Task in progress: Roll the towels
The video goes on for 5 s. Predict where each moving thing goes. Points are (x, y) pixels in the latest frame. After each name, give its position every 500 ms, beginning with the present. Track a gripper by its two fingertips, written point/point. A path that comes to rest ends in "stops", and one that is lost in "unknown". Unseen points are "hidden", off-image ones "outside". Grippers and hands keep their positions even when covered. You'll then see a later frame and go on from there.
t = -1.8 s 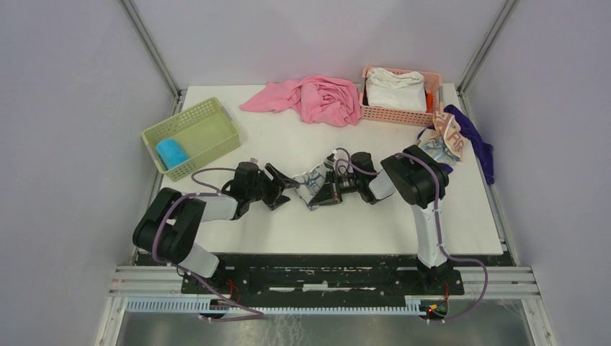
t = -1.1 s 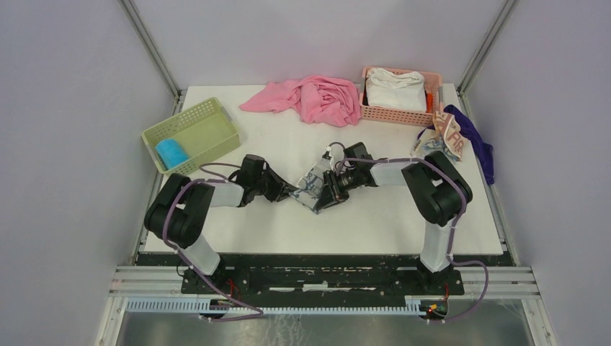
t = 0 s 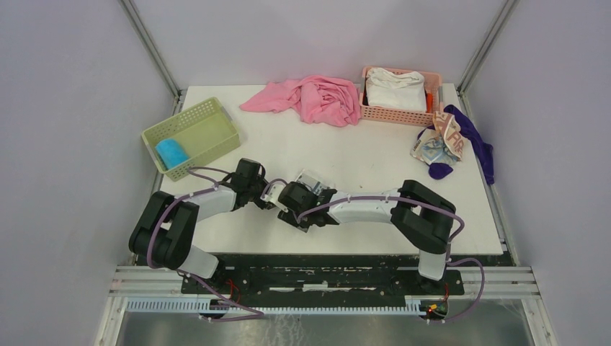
robot's left gripper: (282, 200)/(284, 198) (276, 204)/(285, 192) (266, 208)/(278, 190) (274, 211)/(284, 196) (287, 205)/(293, 198) (288, 204)/(294, 197) (287, 205)/(293, 198) (283, 207)/(289, 200) (266, 213)/(279, 197) (269, 210)/(281, 194) (281, 207)/(290, 195)

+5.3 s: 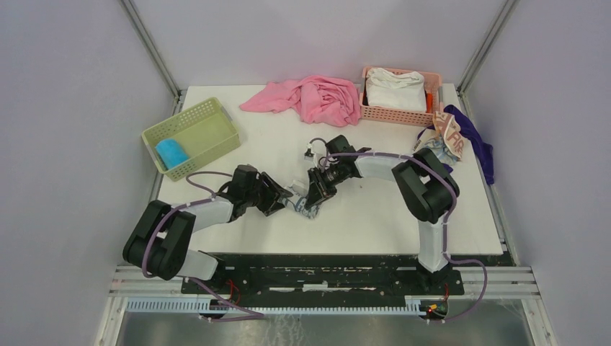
small blue-and-white patterned towel: (301, 201) (302, 201) (298, 202) (295, 204) (291, 209) (289, 209) (290, 207) (292, 200) (281, 177) (248, 145) (220, 145)
robot's left gripper: (283, 205)/(291, 194) (284, 204)/(292, 194) (285, 203)/(293, 193) (276, 203)/(288, 188) (260, 208)/(273, 192) (276, 216)/(286, 202) (282, 211)/(289, 199) (290, 203)/(295, 195) (280, 188)/(286, 181) (238, 131)/(244, 125) (206, 123)/(210, 116)
robot's right gripper: (306, 207)/(308, 206) (302, 208)/(309, 196) (306, 215)/(310, 202) (306, 209)/(308, 205) (296, 219)/(298, 217) (290, 217)/(292, 216) (292, 215)/(294, 215) (295, 210)/(296, 211) (298, 199)/(307, 200) (314, 206)/(329, 199) (319, 206)/(336, 198)

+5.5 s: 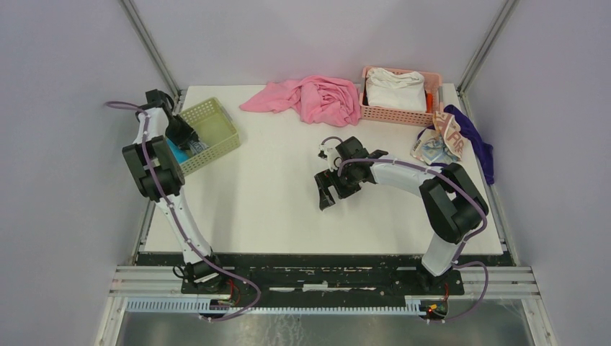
robot's left gripper: (192, 148)/(198, 143) (180, 154)/(187, 149) (178, 156)/(191, 149) (175, 158)/(192, 149) (174, 158)/(192, 149) (173, 156)/(192, 146) (176, 161)/(195, 154) (173, 158)/(196, 150) (172, 147)/(196, 138) (192, 140)/(218, 131) (207, 147)/(235, 141)
robot's right gripper: (321, 207)/(338, 197) (321, 207)/(338, 197) (321, 207)/(338, 198) (322, 207)/(338, 197) (322, 207)/(339, 197) (322, 207)/(339, 197) (323, 207)/(339, 197) (323, 207)/(340, 197) (325, 205)/(343, 195) (335, 188)/(356, 177) (358, 173)/(384, 165)

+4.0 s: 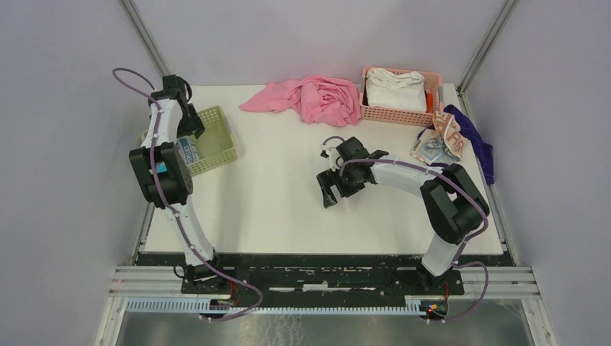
RABBIT print towel: (440, 140) (440, 140) (440, 140) (440, 140) (439, 140) (428, 137) (408, 131) (389, 125) (314, 169) stops
robot's left gripper: (173, 147)/(196, 138) (192, 140)/(218, 130) (208, 148)/(235, 142) (209, 158)/(237, 154) (210, 161)/(239, 157) (214, 161)/(243, 158) (214, 161)/(243, 158) (217, 161)/(246, 158) (228, 163)/(256, 163) (258, 165)/(280, 162) (258, 182)/(279, 176)
robot's right gripper: (325, 205)/(343, 195) (336, 186)/(358, 176) (359, 173)/(385, 164) (369, 165)/(397, 158) (409, 144)/(437, 145) (446, 134)/(467, 142) (441, 124)/(442, 124) (410, 94)/(410, 94) (309, 165)/(317, 159) (352, 149)/(362, 150) (345, 155)/(349, 156)

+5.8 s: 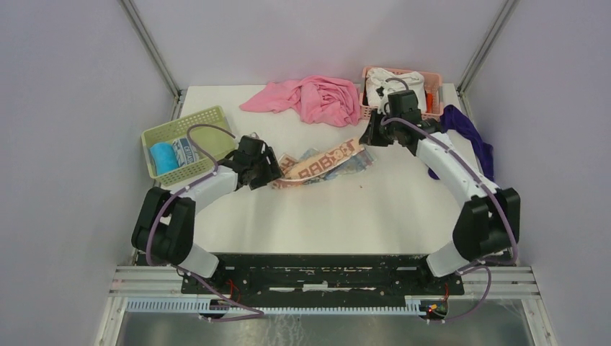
RABBIT print towel: (322, 164) (336, 180) (339, 182) (339, 181) (335, 163) (327, 133) (319, 183) (318, 194) stops
robot's left gripper: (266, 182)/(282, 174) (277, 156)/(292, 151) (288, 163)/(299, 163) (291, 161)/(291, 161) (268, 138)/(268, 138) (239, 107)/(239, 107) (240, 199)/(240, 199) (229, 214)/(237, 203) (237, 160)/(251, 156) (245, 151)/(259, 150) (249, 155)/(262, 154)
robot's right gripper: (361, 140)/(361, 140) (383, 193)/(383, 193) (384, 199)/(384, 199) (385, 198)/(385, 198) (393, 165)/(393, 165) (404, 139)/(404, 139) (391, 214)/(391, 214) (388, 224)/(400, 229) (387, 176)/(401, 178) (389, 169)/(397, 170) (392, 169)/(393, 169)

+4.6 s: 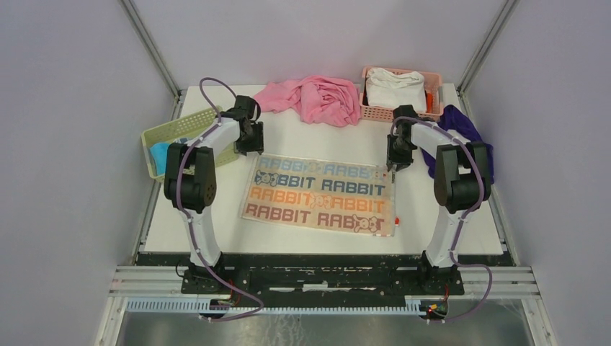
RABBIT print towel: (319, 195) (320, 194) (321, 190) (323, 180) (323, 189) (324, 194) stops
robot's left gripper: (246, 153)/(260, 153) (252, 154)/(263, 154) (261, 153)/(261, 153) (260, 132)/(260, 132) (256, 144)/(256, 144) (254, 140)/(254, 140) (253, 144)/(253, 144) (251, 170)/(251, 170) (251, 175)/(251, 175) (249, 173)/(249, 173) (238, 179)/(248, 178)
robot's right gripper: (390, 169)/(396, 169) (393, 169)/(393, 169) (393, 168)/(393, 168) (397, 151)/(397, 151) (402, 167)/(402, 167) (403, 162)/(403, 162) (402, 161)/(402, 161) (398, 195)/(398, 195) (394, 206)/(394, 206) (393, 209)/(393, 209) (385, 216)/(394, 220)

